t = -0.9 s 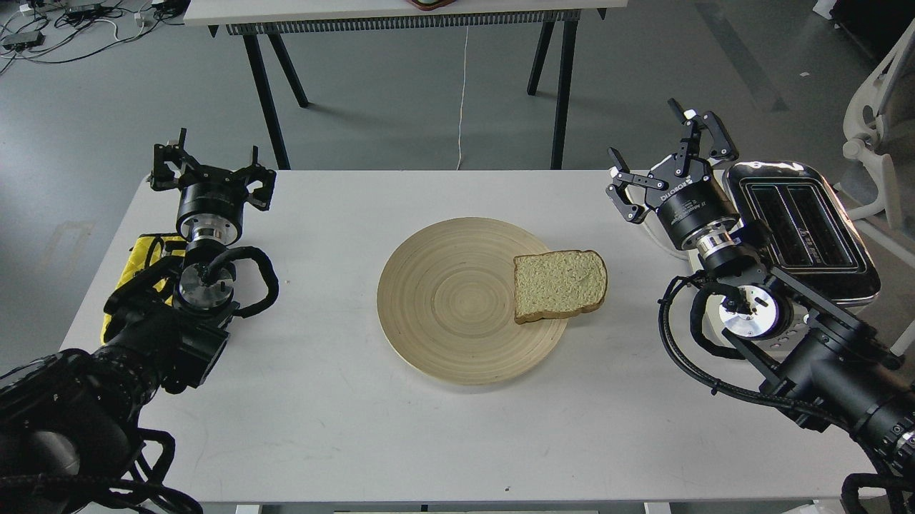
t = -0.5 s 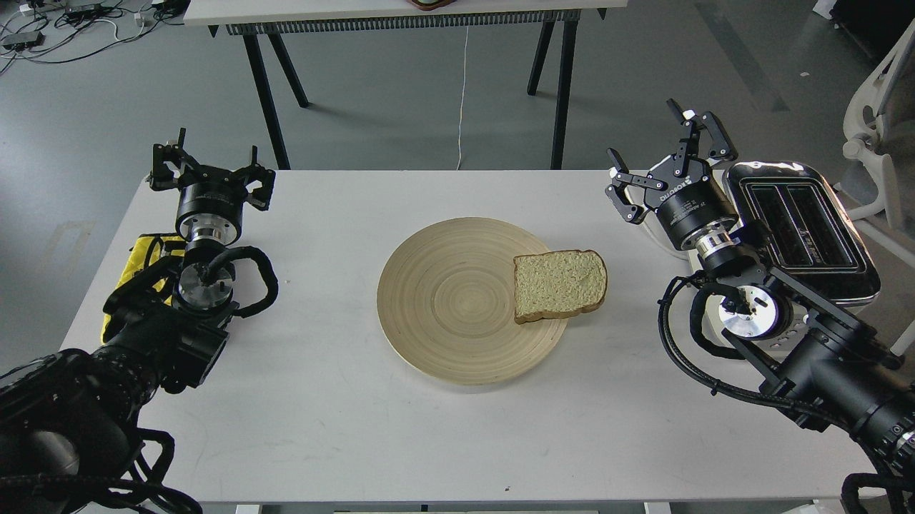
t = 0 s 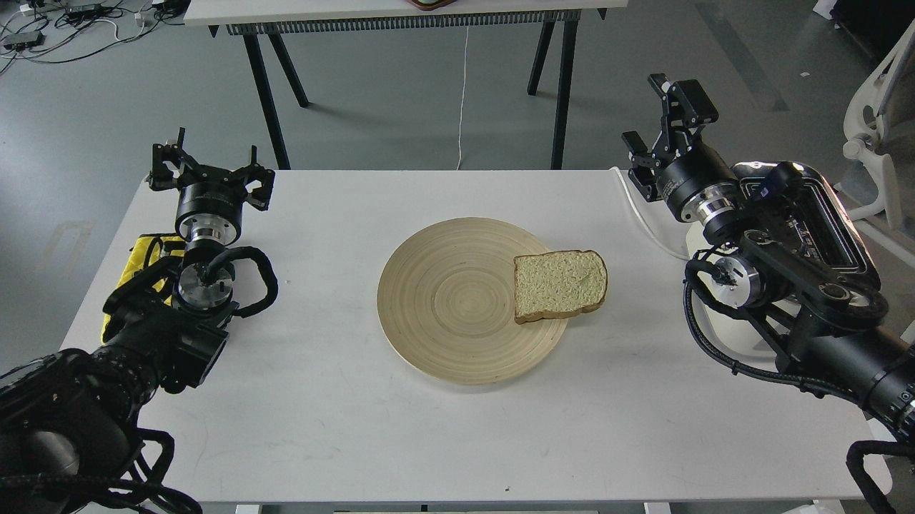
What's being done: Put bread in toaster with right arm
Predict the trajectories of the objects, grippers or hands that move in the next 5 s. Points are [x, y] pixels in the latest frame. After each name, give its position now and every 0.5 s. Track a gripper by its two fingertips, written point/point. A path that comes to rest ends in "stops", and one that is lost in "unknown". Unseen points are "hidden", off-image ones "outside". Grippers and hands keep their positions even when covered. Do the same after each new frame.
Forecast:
slice of bread: [559, 286] [559, 286] [559, 286] [555, 286] [551, 283] [543, 265] [722, 143] [842, 114] [852, 160] [857, 187] [838, 193]
robot's right gripper: [657, 79]/[632, 131] [644, 159]/[648, 200] [624, 235]/[634, 272] [576, 258]/[587, 288] [576, 267]/[579, 275] [570, 245]/[570, 249] [753, 92]/[753, 96] [895, 115]/[897, 118] [895, 157]/[897, 159] [891, 156]/[893, 158] [860, 162]/[862, 163]

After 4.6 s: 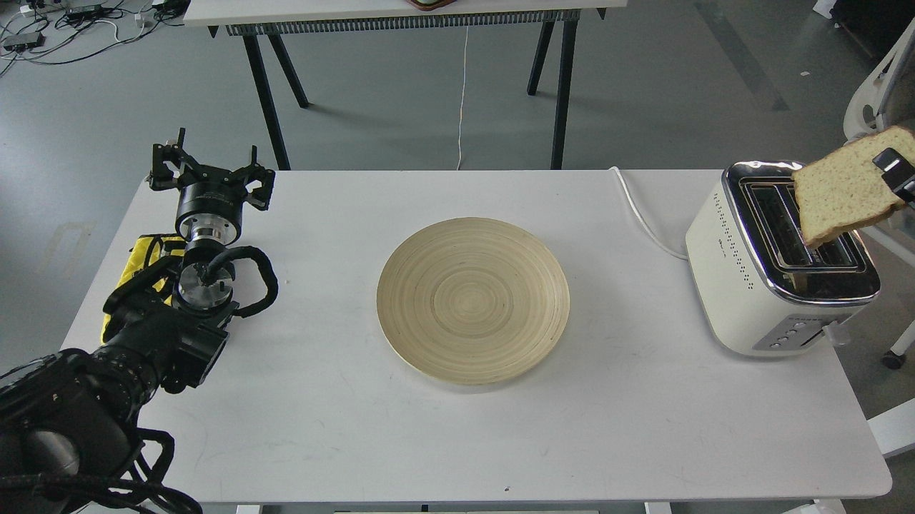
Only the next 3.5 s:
slice of bread: [855, 186] [832, 195] [810, 204] [793, 214] stops
robot's right gripper: [889, 155]/[891, 157] [848, 165]/[851, 166] [824, 179]/[826, 180] [781, 196]/[809, 210] [778, 175]/[815, 195] [828, 90]/[850, 124] [725, 57]/[695, 112] [653, 102]/[602, 148]

